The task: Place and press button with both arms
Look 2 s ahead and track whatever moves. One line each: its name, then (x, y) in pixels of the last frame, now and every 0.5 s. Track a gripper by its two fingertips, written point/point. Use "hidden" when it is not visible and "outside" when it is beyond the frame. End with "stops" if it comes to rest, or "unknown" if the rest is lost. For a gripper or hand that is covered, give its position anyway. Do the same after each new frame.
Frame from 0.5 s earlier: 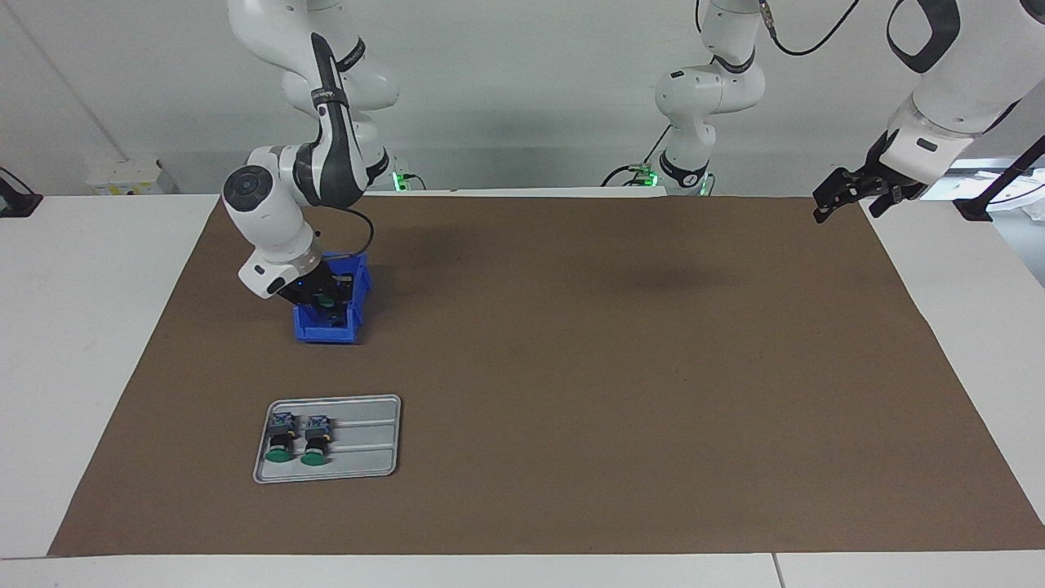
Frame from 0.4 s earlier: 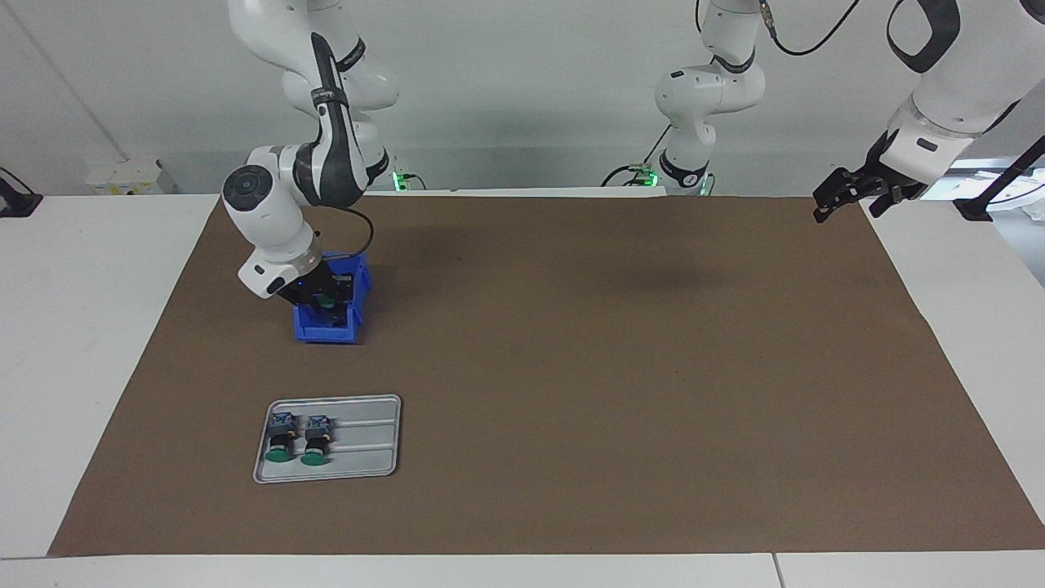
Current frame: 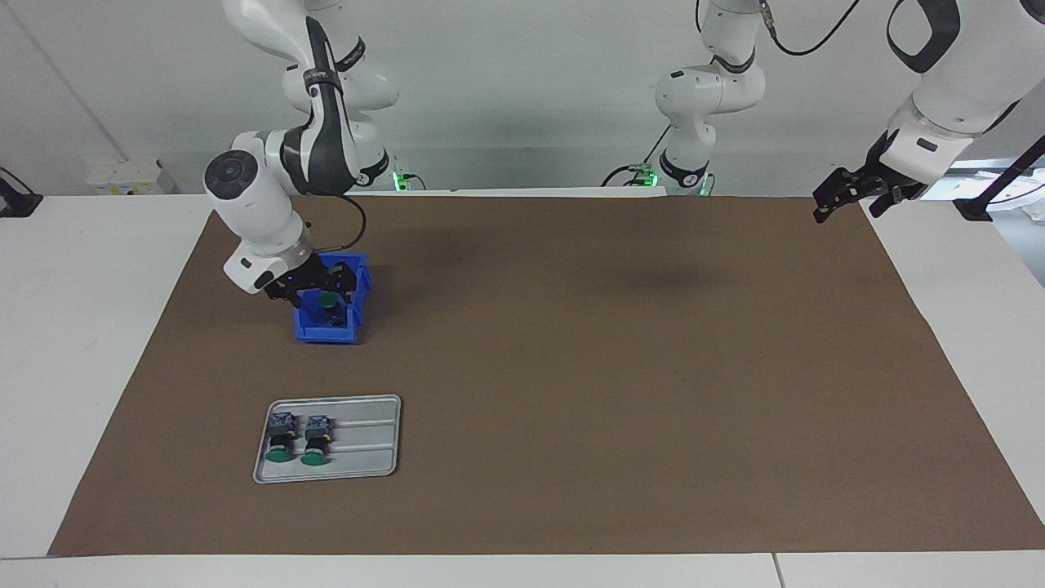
robot's right gripper: (303, 306)/(346, 302) (247, 235)/(306, 228) (229, 218)/(290, 213) (210, 217)/(271, 215) (202, 218)/(263, 216)

